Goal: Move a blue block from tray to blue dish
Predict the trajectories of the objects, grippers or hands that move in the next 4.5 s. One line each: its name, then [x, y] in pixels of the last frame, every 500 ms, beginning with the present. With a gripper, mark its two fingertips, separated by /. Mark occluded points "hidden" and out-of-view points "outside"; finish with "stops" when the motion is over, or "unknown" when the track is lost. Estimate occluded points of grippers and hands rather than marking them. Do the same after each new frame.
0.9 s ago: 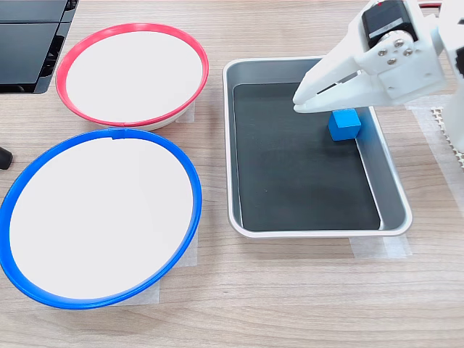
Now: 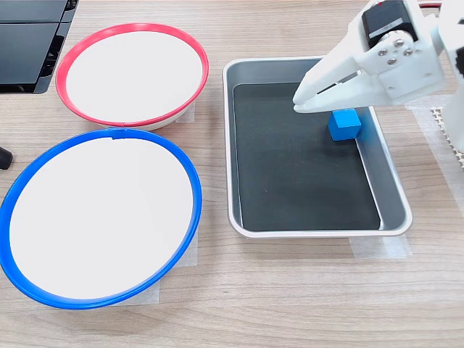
blue block: [344, 125] [344, 125] [344, 125] [343, 122] [271, 123] [160, 146] [142, 185] [123, 223] stops
white robot gripper: [294, 102]/[294, 109] [318, 89]/[320, 94] [333, 85]/[340, 104] [333, 98]/[343, 134] [265, 113]/[261, 138] [160, 127]/[139, 155] [144, 151]/[121, 183] [128, 174]/[104, 211] [170, 36]/[177, 51] [270, 88]/[268, 96]

